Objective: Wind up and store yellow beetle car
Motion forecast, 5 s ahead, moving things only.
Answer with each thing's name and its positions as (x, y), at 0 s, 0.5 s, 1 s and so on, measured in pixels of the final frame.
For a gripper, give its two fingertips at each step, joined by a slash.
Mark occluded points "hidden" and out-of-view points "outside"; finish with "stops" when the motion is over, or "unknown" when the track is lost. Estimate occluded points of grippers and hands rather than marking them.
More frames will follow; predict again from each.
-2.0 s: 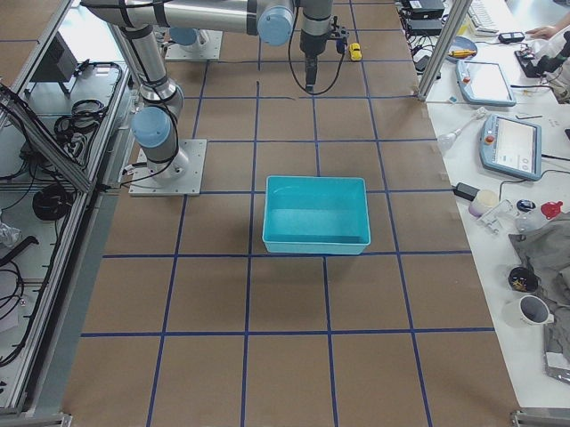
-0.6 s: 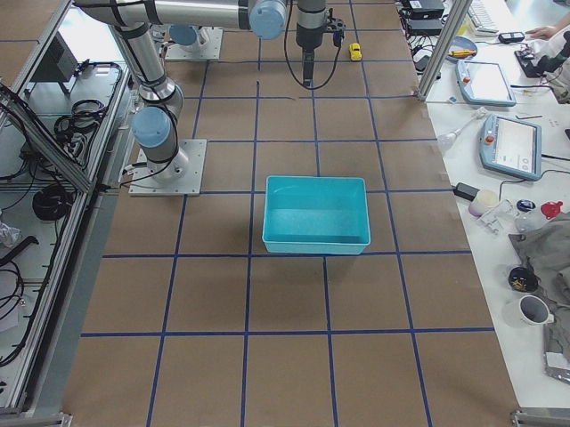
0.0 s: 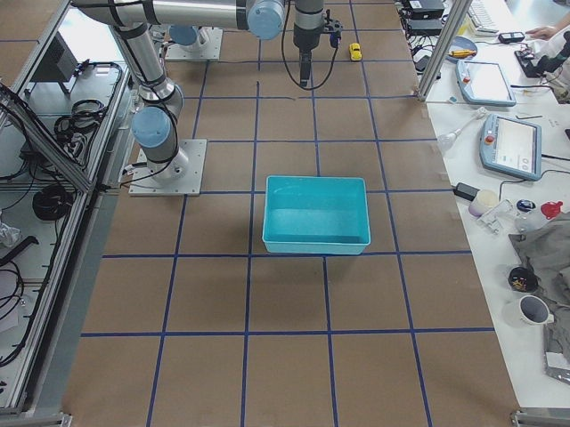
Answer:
robot's left gripper: outside outside outside outside outside (343, 10)/(331, 19) (361, 31)/(343, 36) (364, 47)/(346, 47) (364, 49)/(347, 48) (362, 50)/(347, 50) (360, 52)/(349, 52)

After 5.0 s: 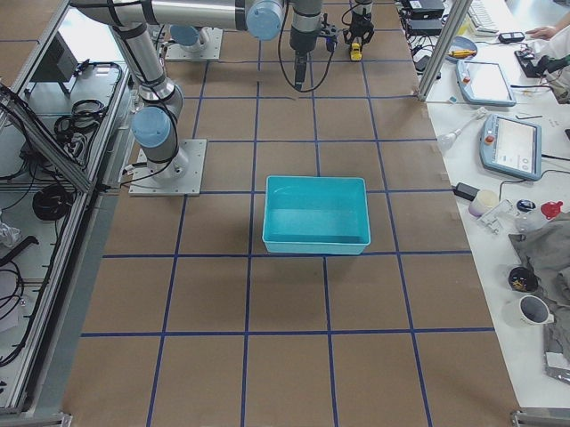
yellow beetle toy car: (355, 52) (355, 52) (355, 50) (355, 49) (354, 47) (354, 44) (354, 42) (353, 40) (353, 37) (352, 35) (355, 49)
robot's left gripper: (360, 51)/(349, 51) (359, 52)/(350, 52) (359, 52)/(350, 52) (358, 51)/(350, 51) (358, 49)/(350, 49) (358, 47)/(349, 47) (357, 44)/(349, 44) (357, 41)/(348, 41) (356, 38)/(348, 38) (355, 37)/(347, 37) (360, 34)/(343, 34)

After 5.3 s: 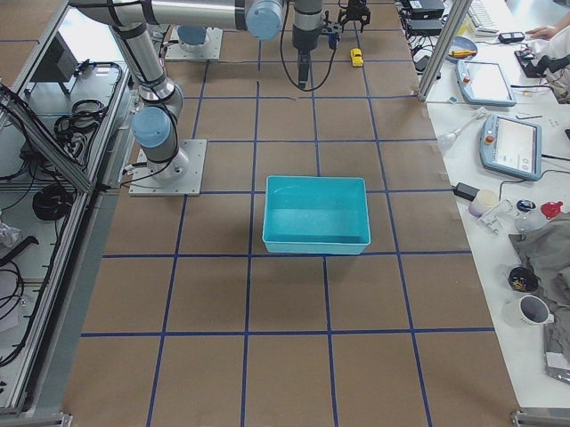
yellow beetle toy car: (356, 58) (370, 111) (382, 157) (392, 190) (395, 204) stops
robot's left gripper: (360, 33)/(343, 33) (361, 29)/(343, 30) (359, 17)/(344, 23) outside/(346, 10) outside outside/(312, 2) outside/(306, 2) stops
robot's right gripper: (302, 71)/(302, 88) (302, 71)/(302, 88) (302, 71)/(302, 88) (303, 71)/(302, 89) (314, 73)/(314, 90) (321, 93)/(325, 112) (336, 118)/(348, 136) (351, 129)/(371, 143) (364, 138)/(387, 150) (374, 163)/(400, 173) (375, 180)/(401, 188)

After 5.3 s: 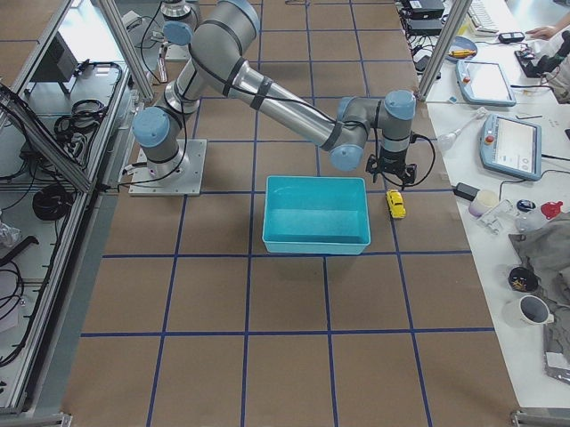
yellow beetle toy car: (395, 204) (395, 204) (395, 204) (395, 203) (395, 202) (395, 201) (395, 186) (395, 169) (377, 175) (350, 194) (334, 203)
robot's right gripper: (377, 184)/(402, 191) (380, 190)/(406, 196) (382, 195)/(407, 201) (383, 200)/(408, 206) (384, 203)/(404, 208) (388, 203)/(401, 207) (395, 194)/(408, 196) (399, 174)/(413, 175) (369, 169)/(383, 171) (341, 195)/(354, 198) (323, 206)/(335, 209)

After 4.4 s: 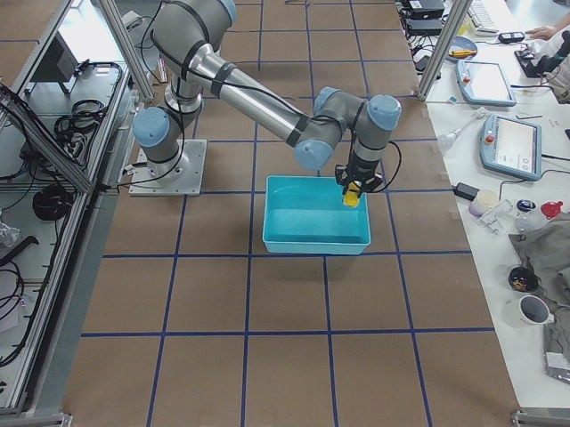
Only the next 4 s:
yellow beetle toy car: (353, 192) (337, 201) (321, 210) (316, 214) stops
robot's right gripper: (345, 192)/(359, 195) (326, 204)/(338, 207) (311, 212)/(323, 216) (307, 211)/(327, 217) (314, 195)/(341, 203) (323, 161)/(345, 176) (320, 115)/(325, 134) (313, 83)/(315, 100) (306, 66)/(307, 83)

